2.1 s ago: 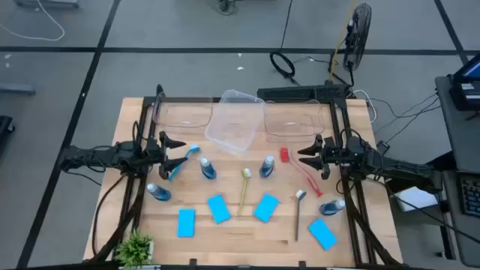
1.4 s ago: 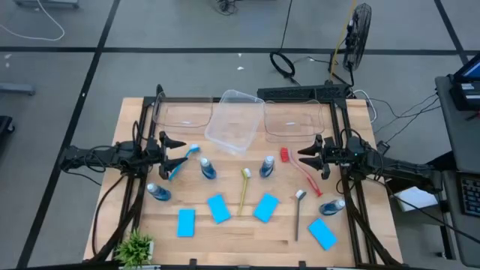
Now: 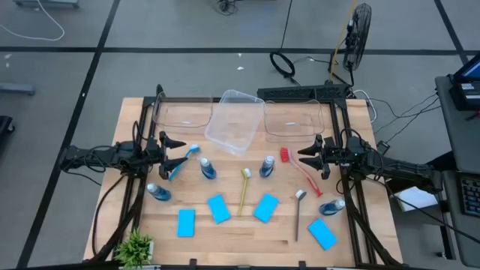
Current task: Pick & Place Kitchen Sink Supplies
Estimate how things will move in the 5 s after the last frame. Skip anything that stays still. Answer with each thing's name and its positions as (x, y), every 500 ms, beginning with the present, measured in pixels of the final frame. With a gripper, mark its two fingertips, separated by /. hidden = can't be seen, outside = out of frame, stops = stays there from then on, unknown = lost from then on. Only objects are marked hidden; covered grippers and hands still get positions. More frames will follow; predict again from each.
robot's left gripper: (187, 145)/(188, 159) (187, 145)/(188, 159) (187, 145)/(188, 159) (187, 145)/(188, 159) (187, 145)/(188, 159) (187, 145)/(188, 159) (187, 145)/(188, 159) (187, 145)/(188, 159) (184, 142)/(183, 155) (188, 141)/(187, 156) (205, 147)/(207, 162)
robot's right gripper: (298, 161)/(297, 155) (298, 161)/(297, 155) (298, 161)/(297, 155) (298, 161)/(297, 155) (298, 161)/(297, 155) (298, 155)/(298, 149) (300, 152)/(299, 147) stops

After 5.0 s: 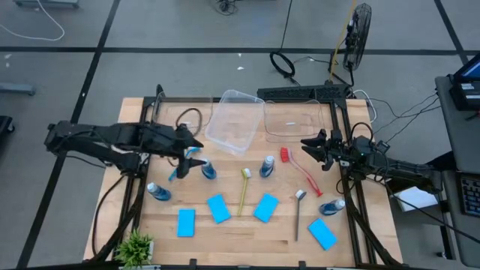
robot's left gripper: (205, 147)/(207, 162) (204, 151)/(206, 167) (202, 144)/(207, 158) (199, 151)/(204, 165) (198, 151)/(201, 167) (203, 160)/(204, 175) (207, 155)/(208, 171) (208, 155)/(208, 171) (210, 156)/(210, 170) (209, 159)/(209, 167) (212, 166)/(212, 173)

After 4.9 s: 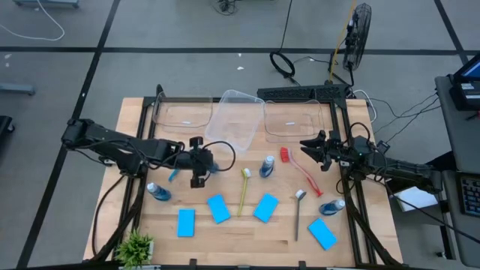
blue dish soap bottle: (210, 164) (214, 180) (231, 172) (243, 169) (246, 167) (246, 166) (246, 166) (246, 165) (247, 162) (248, 163) (251, 164)
robot's left gripper: (211, 163)/(211, 170) (216, 171)/(216, 178) (231, 161)/(232, 169) (240, 156)/(242, 163) (242, 154)/(243, 162) (242, 154)/(243, 162) (242, 154)/(243, 162) (242, 151)/(244, 159) (242, 149)/(244, 157) (244, 149)/(246, 157) (247, 151)/(249, 159)
robot's right gripper: (299, 150)/(299, 145) (303, 146)/(301, 141) (306, 143)/(305, 136) (287, 150)/(286, 142) (271, 160)/(269, 151) (261, 167)/(258, 158) (260, 165)/(258, 156) (257, 164)/(255, 150) (247, 167)/(245, 152) (245, 165)/(244, 150) (243, 164)/(242, 151)

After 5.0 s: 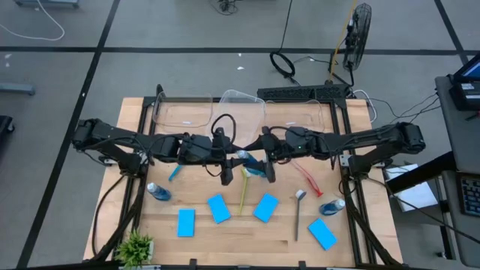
blue dish soap bottle: (251, 164) (251, 164) (251, 164) (252, 157) (259, 138) (281, 115) (295, 105) (300, 106) (307, 110) (311, 112) (311, 113)
robot's left gripper: (247, 151)/(249, 159) (247, 151)/(249, 159) (247, 149)/(249, 160) (244, 140)/(249, 159) (227, 140)/(231, 158) (214, 139)/(218, 156) (205, 140)/(207, 156) (200, 138)/(203, 154) stops
robot's right gripper: (243, 164)/(242, 151) (243, 162)/(242, 152) (243, 161)/(243, 153) (243, 158)/(244, 150) (256, 130)/(258, 121) (279, 107)/(284, 99) (289, 98)/(295, 92) (295, 98)/(302, 94) (302, 103)/(309, 100) (307, 105)/(313, 102) (307, 106)/(314, 103)

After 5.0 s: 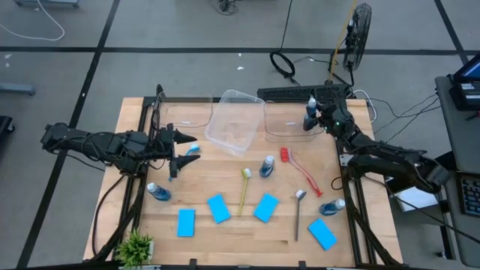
robot's left gripper: (198, 140)/(201, 156) (198, 140)/(201, 155) (198, 140)/(201, 155) (198, 140)/(201, 156) (198, 140)/(201, 155) (191, 151)/(192, 166) (158, 169)/(169, 180) (152, 181)/(160, 194) (146, 184)/(152, 200) (147, 184)/(148, 203) (150, 177)/(150, 196)
robot's right gripper: (307, 106)/(314, 103) (305, 107)/(312, 103) (305, 107)/(313, 103) (307, 103)/(315, 99) (305, 109)/(310, 103) (305, 125)/(305, 118) stops

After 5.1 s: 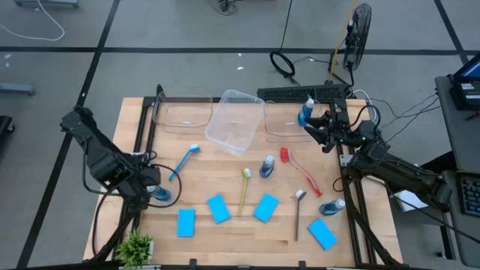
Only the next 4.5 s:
blue dish soap bottle: (159, 192) (159, 192) (159, 193) (159, 193) (160, 195) (174, 192) (199, 180) (223, 165) (242, 157) (247, 156)
robot's left gripper: (150, 176)/(150, 195) (150, 175)/(151, 194) (152, 180)/(154, 196) (153, 183)/(154, 192) (155, 187)/(156, 195) (167, 184)/(169, 191) (196, 171)/(198, 178) (219, 155)/(221, 162) (236, 146)/(238, 153) (239, 145)/(241, 152)
robot's right gripper: (304, 126)/(304, 119) (304, 126)/(304, 119) (304, 126)/(304, 119) (304, 125)/(304, 119) (304, 126)/(304, 119) (304, 126)/(304, 119) (293, 139)/(292, 131) (276, 151)/(273, 140) (261, 160)/(257, 146) (250, 159)/(247, 145)

